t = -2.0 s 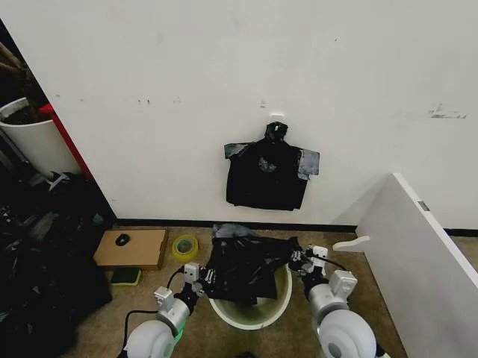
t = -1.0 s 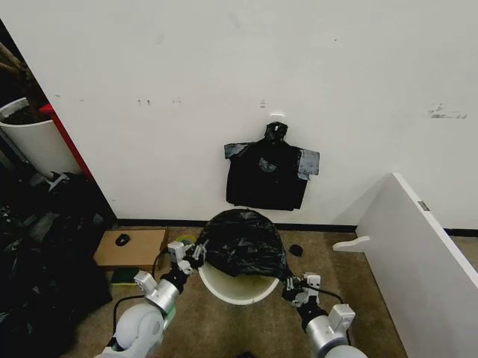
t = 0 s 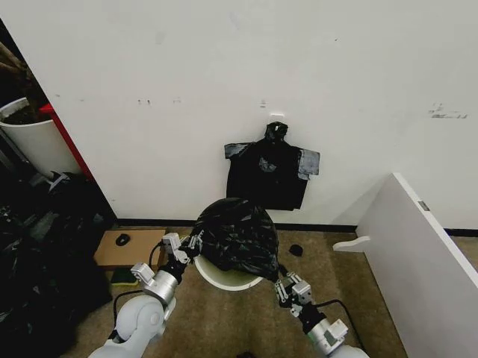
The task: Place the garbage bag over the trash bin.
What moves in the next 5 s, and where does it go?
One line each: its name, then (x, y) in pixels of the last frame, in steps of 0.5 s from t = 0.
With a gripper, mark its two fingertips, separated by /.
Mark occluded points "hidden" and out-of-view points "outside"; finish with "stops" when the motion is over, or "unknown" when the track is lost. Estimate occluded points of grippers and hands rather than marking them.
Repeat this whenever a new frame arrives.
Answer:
black garbage bag: (238, 238) (243, 240) (244, 243) (244, 243) (245, 242) (246, 242) (243, 242) (243, 242) (248, 243) (250, 243) (245, 243)
white trash bin: (235, 246) (238, 246) (239, 249) (241, 249) (242, 249) (243, 248) (242, 243) (243, 240) (248, 243) (249, 243) (245, 243)
robot's right gripper: (273, 263)/(268, 265) (308, 286)/(287, 285) (273, 261)/(243, 286) (280, 244)/(259, 260) (272, 252)/(267, 257) (268, 259)/(268, 259) (252, 286)/(252, 286) (252, 306)/(252, 307) (255, 296)/(255, 296) (272, 287)/(272, 288) (283, 296)/(278, 318)

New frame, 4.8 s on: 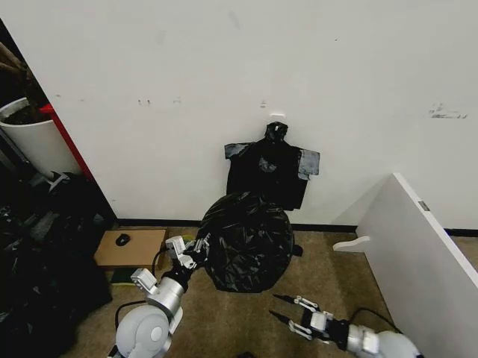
black garbage bag: (246, 242) (242, 244) (246, 244) (250, 246) (254, 250) (259, 250) (259, 250) (259, 251) (257, 250) stops
white trash bin: (246, 242) (243, 244) (246, 245) (250, 247) (254, 249) stops
robot's left gripper: (211, 226)/(211, 226) (206, 226)/(207, 226) (207, 218)/(208, 218) (216, 225)/(217, 226) (219, 226)/(220, 226) (224, 225)/(224, 226) (221, 226)/(222, 226) (223, 226)/(224, 227) (224, 225)/(225, 226) (216, 222)/(217, 222) (217, 225)/(218, 225)
robot's right gripper: (277, 298)/(273, 310) (282, 241)/(262, 269) (262, 245)/(241, 250) (253, 242)/(249, 242) (257, 240)/(257, 240) (260, 240)/(260, 240) (257, 239)/(257, 239) (266, 238)/(266, 238) (266, 240)/(266, 240) (271, 234)/(271, 234) (268, 230)/(268, 230)

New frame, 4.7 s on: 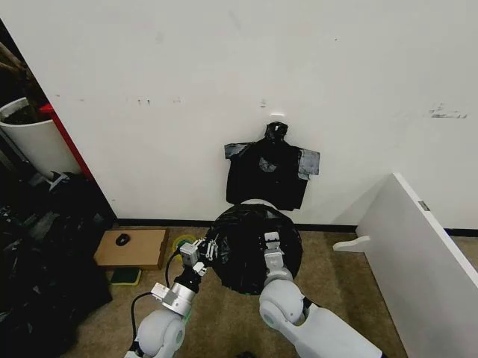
black garbage bag: (254, 248) (256, 251) (258, 253) (256, 252) (252, 248) (245, 246) (235, 256) (225, 268) (220, 276) stops
white trash bin: (255, 246) (257, 248) (258, 250) (257, 249) (253, 246) (246, 244) (241, 251) (237, 260) stops
robot's left gripper: (215, 222)/(216, 223) (220, 227)/(221, 227) (223, 229)/(224, 229) (224, 228)/(225, 229) (217, 224)/(217, 224) (211, 221)/(212, 222) (206, 227)/(206, 227) (200, 234)/(200, 234) stops
robot's right gripper: (275, 232)/(275, 232) (263, 231)/(262, 231) (257, 233)/(257, 233) (256, 232)/(256, 232) (244, 230)/(244, 230) (240, 223)/(232, 230) (287, 195)/(255, 205) (276, 245)/(247, 240) (272, 240)/(247, 237) (261, 241)/(248, 241) (254, 246)/(249, 246)

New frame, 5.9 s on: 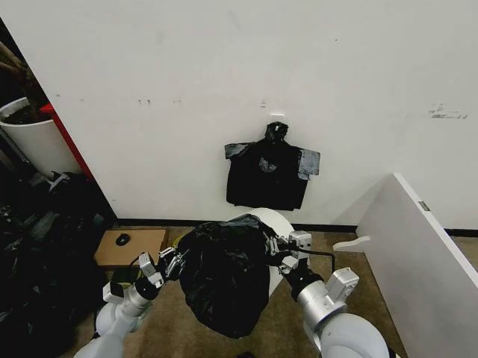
black garbage bag: (226, 274) (228, 260) (230, 244) (229, 245) (227, 268) (225, 278) (223, 284) (218, 284) stops
white trash bin: (238, 263) (237, 254) (236, 244) (234, 247) (229, 273) (226, 282) (223, 287) (218, 287) stops
robot's left gripper: (196, 237)/(196, 238) (195, 227)/(196, 228) (202, 222)/(202, 222) (190, 223)/(190, 223) (196, 262)/(197, 262) (193, 268)/(195, 267) (186, 268)/(201, 262) (171, 265)/(196, 255) (148, 215)/(185, 217) (148, 209)/(184, 208) (149, 213)/(184, 212)
robot's right gripper: (262, 224)/(262, 224) (258, 210)/(252, 212) (292, 202)/(269, 202) (281, 198)/(245, 215) (288, 199)/(252, 212) (292, 201)/(256, 212) (295, 202)/(259, 212) (293, 203)/(257, 213) (312, 196)/(277, 207) (357, 217)/(319, 221) (347, 222)/(310, 227)

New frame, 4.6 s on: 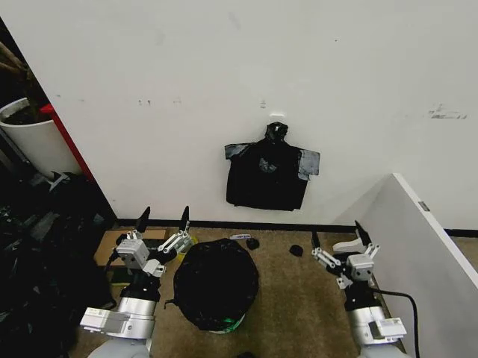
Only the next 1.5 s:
robot's right gripper: (354, 223)/(316, 228) (346, 219)/(310, 225) (345, 212)/(316, 216) (348, 213)/(312, 219)

